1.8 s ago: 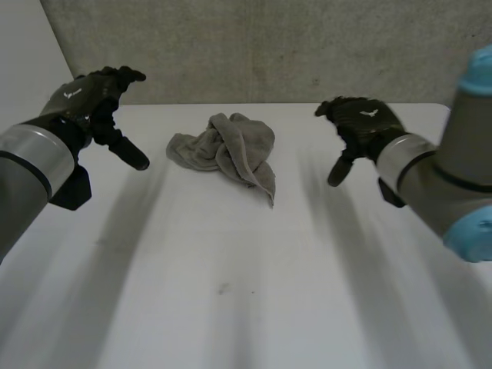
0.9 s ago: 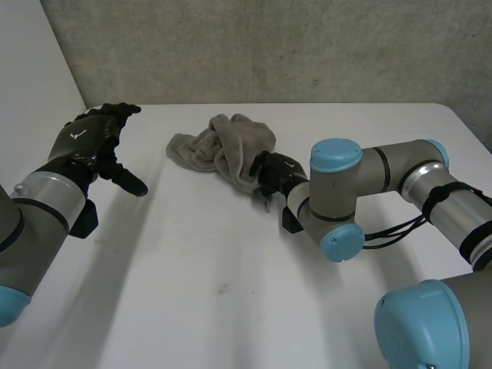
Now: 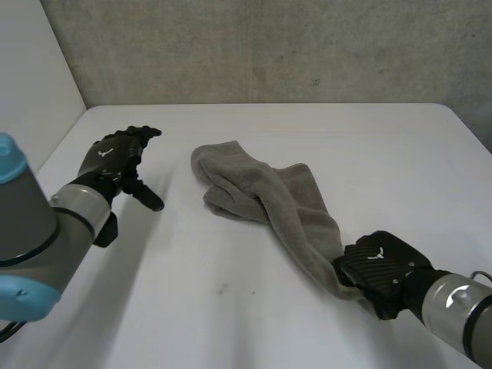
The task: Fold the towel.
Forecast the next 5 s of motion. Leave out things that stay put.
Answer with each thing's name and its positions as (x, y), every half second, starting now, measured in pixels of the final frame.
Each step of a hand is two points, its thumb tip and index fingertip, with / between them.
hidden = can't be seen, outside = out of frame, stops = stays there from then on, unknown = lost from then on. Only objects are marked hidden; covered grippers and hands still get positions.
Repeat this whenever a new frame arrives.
grey towel: (277, 209) (280, 209) (274, 206) (243, 234) (233, 233) (228, 225) (239, 80) (239, 136) (236, 187) stops
left robot hand: (160, 207)/(160, 133) (215, 191)/(230, 139) (199, 156)/(204, 138) (181, 273)/(195, 212) (174, 251)/(187, 203) (171, 196)/(179, 174) (113, 74)/(116, 59) (124, 167)/(130, 150) (133, 237)/(141, 200) (124, 252)/(137, 204) (113, 242)/(125, 214)
right robot hand: (363, 294)/(343, 280) (367, 281)/(351, 263) (369, 275)/(353, 258) (358, 259)/(347, 239) (357, 234)/(345, 213) (358, 207)/(345, 185) (373, 64)/(363, 47) (366, 165)/(353, 147) (371, 232)/(357, 213) (376, 234)/(365, 216) (375, 234)/(364, 216)

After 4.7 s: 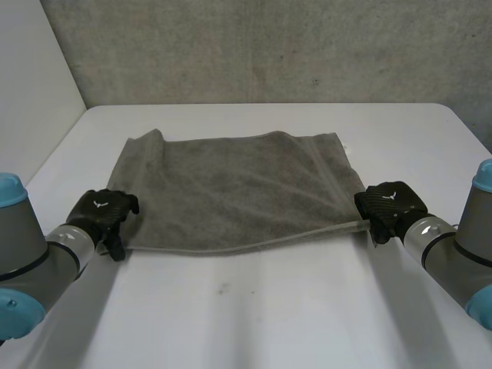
grey towel: (232, 192) (234, 187) (249, 194) (252, 234) (268, 88) (250, 150) (266, 199) (280, 225) (275, 209) (280, 213) (307, 216)
left robot hand: (119, 258)/(136, 211) (109, 231)/(118, 215) (82, 218)/(95, 204) (82, 252)/(100, 235) (83, 23)/(92, 6) (120, 179)/(128, 165) (96, 249)/(108, 230) (100, 254)/(114, 232) (137, 190)/(147, 165) (143, 194)/(157, 136) (142, 201)/(152, 137)
right robot hand: (375, 235)/(364, 217) (375, 234)/(364, 215) (418, 208)/(403, 191) (457, 210)/(430, 190) (470, 4)/(457, 0) (394, 161)/(382, 144) (453, 232)/(435, 214) (466, 232)/(448, 215) (400, 161)/(387, 136) (407, 160)/(389, 106) (445, 186)/(433, 149)

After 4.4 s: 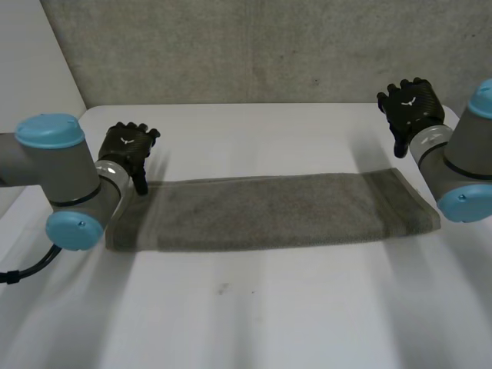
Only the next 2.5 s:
grey towel: (274, 213) (302, 215) (329, 217) (337, 222) (310, 226) (292, 228)
left robot hand: (143, 192)/(158, 135) (142, 200)/(153, 137) (142, 207)/(148, 139) (142, 210)/(147, 140) (144, 212)/(149, 141) (146, 214)/(153, 143)
right robot hand: (399, 155)/(381, 97) (438, 181)/(424, 140) (476, 207)/(468, 183) (435, 188)/(422, 165) (301, 230)/(280, 205) (295, 245)/(269, 197)

